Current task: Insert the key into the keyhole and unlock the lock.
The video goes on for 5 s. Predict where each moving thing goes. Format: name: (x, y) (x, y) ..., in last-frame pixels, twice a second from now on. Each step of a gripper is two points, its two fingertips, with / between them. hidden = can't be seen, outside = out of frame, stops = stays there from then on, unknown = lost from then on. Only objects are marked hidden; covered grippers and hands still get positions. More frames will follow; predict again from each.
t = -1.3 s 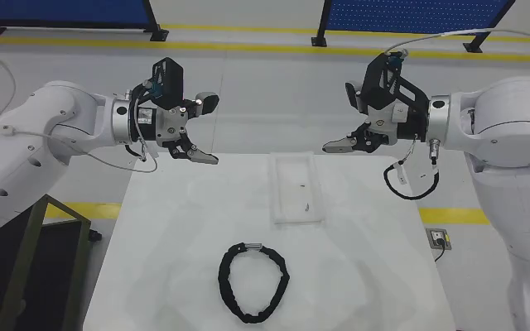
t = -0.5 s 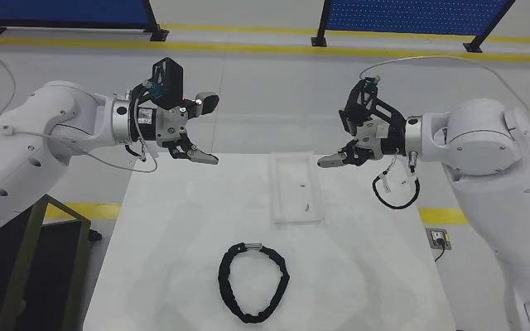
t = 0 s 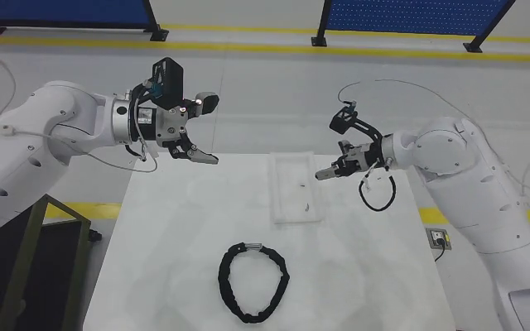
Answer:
robot's right gripper: (316, 179)/(338, 152) (304, 196)/(337, 178) (286, 206)/(323, 190) (285, 207)/(322, 191) (287, 205)/(325, 190) (279, 215)/(320, 204) (287, 211)/(314, 205) (296, 210)/(311, 207) (300, 209)/(305, 209) (304, 209)/(305, 209) (309, 200)/(310, 200)

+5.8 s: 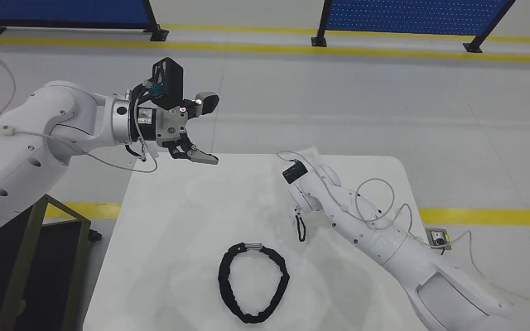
small silver key: hidden hidden hidden hidden hidden hidden hidden hidden (297, 170) (322, 167) (333, 166)
white rectangular tray: (306, 185) (295, 185) (309, 185) stops
robot's right gripper: (320, 202)/(320, 202) (309, 199)/(309, 199) (330, 201)/(331, 201) (313, 197)/(314, 196) (316, 205)/(316, 206) (334, 194)/(335, 194) (327, 196)/(328, 196) (314, 193)/(315, 192) (297, 174)/(297, 174) (315, 166)/(316, 165) (332, 166)/(333, 166)

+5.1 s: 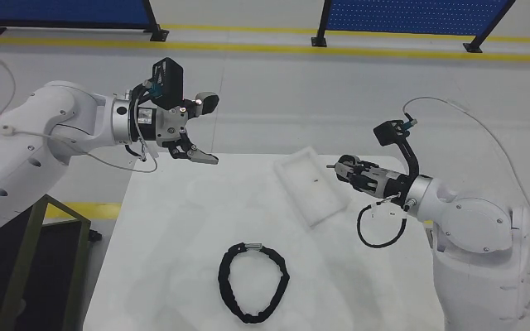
small silver key: (335, 166) (335, 166) (335, 166) (335, 166) (335, 166) (335, 166) (335, 166) (333, 168) (324, 177) (316, 185) (305, 198)
black chain lock: (253, 282) (253, 282) (253, 282) (253, 282) (253, 282) (253, 282) (253, 282) (254, 278) (258, 254) (262, 231) (267, 218)
robot's left gripper: (216, 98)/(219, 162) (233, 147)/(233, 207) (243, 192)/(239, 244) (244, 200)/(241, 249) (245, 206)/(244, 255) (251, 221)/(249, 270) (251, 223)/(248, 271) (254, 234)/(253, 260) (259, 238)/(259, 239) (266, 215)/(266, 216) (272, 196)/(272, 196)
robot's right gripper: (332, 166)/(333, 166) (332, 166)/(333, 166) (332, 166)/(333, 166) (332, 166)/(333, 166) (332, 166)/(333, 166) (332, 166)/(333, 166) (332, 166)/(333, 166) (332, 166)/(333, 166) (332, 166)/(333, 166) (329, 168)/(330, 168) (299, 206)/(299, 205)

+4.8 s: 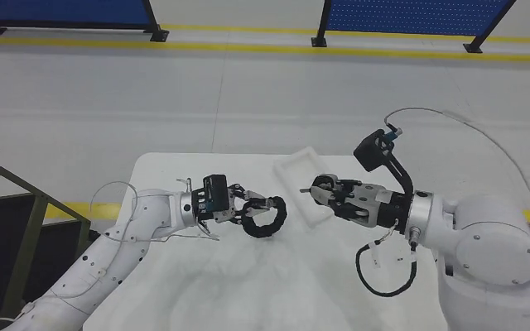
small silver key: (311, 190) (296, 209) (295, 209) (282, 196) stops
black chain lock: (264, 217) (271, 221) (268, 205) (265, 202) (271, 208) (267, 205) (267, 204) (269, 209) stops
robot's left gripper: (268, 197)/(268, 198) (274, 192)/(274, 193) (274, 192)/(274, 192) (269, 187)/(269, 188) (272, 184)/(272, 185) (270, 185)/(270, 186) (271, 186)/(272, 187) (273, 187)/(273, 187) (275, 187)/(275, 188) (275, 185)/(276, 186) (280, 186)/(280, 187)
robot's right gripper: (307, 190)/(308, 190) (293, 208)/(294, 208) (292, 209)/(292, 209) (280, 196)/(280, 196) (276, 196)/(276, 195) (279, 196)/(279, 196) stops

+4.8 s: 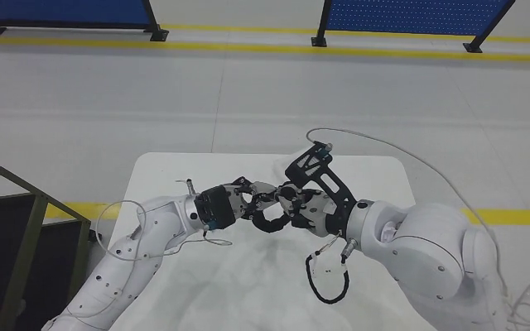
small silver key: (280, 195) (282, 195) (287, 198) (291, 197) (293, 196) hidden hidden hidden hidden (292, 211) (290, 218)
black chain lock: (271, 209) (272, 209) (273, 213) (276, 220) (277, 226) (278, 224) (278, 225) (277, 224) (274, 226) (273, 233) (271, 235)
robot's left gripper: (278, 186)/(278, 187) (281, 187)/(281, 188) (277, 187)/(277, 188) (278, 188)/(279, 189) (286, 200)/(286, 200) (291, 202)/(291, 202) (292, 201)/(292, 201) (291, 200)/(291, 201) (288, 204)/(288, 205) (289, 211)/(289, 211) (288, 217)/(288, 217)
robot's right gripper: (277, 200)/(278, 200) (279, 201)/(281, 198) (264, 214)/(305, 180) (287, 258)/(312, 195) (296, 262)/(316, 196) (277, 259)/(292, 183) (279, 248)/(297, 173) (281, 266)/(294, 192) (286, 262)/(295, 187) (297, 237)/(301, 185) (297, 225)/(297, 192)

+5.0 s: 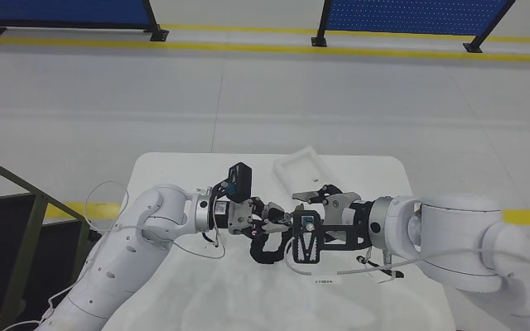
small silver key: (290, 218) (289, 219) (289, 220) (290, 219) (293, 218) (291, 201) (283, 195) (283, 227) (284, 255) (287, 260) (287, 260)
black chain lock: (271, 235) (271, 236) (272, 238) (275, 239) (276, 238) (272, 228) (268, 228) (264, 239) (260, 248) (257, 252) (257, 252)
robot's left gripper: (288, 217)/(288, 217) (288, 218)/(288, 219) (290, 220)/(291, 221) (295, 223)/(295, 223) (295, 221)/(295, 222) (285, 205)/(285, 205) (278, 199)/(278, 200) (261, 231)/(262, 231) (267, 243)/(269, 266) (249, 168)/(255, 220) (226, 104)/(237, 160)
robot's right gripper: (297, 225)/(297, 192) (293, 223)/(293, 209) (289, 229)/(289, 218) (289, 223)/(289, 222) (291, 220)/(292, 219) (290, 225)/(313, 180) (292, 241)/(315, 186) (300, 240)/(323, 183) (303, 238)/(326, 182) (306, 217)/(319, 165) (306, 168)/(310, 114)

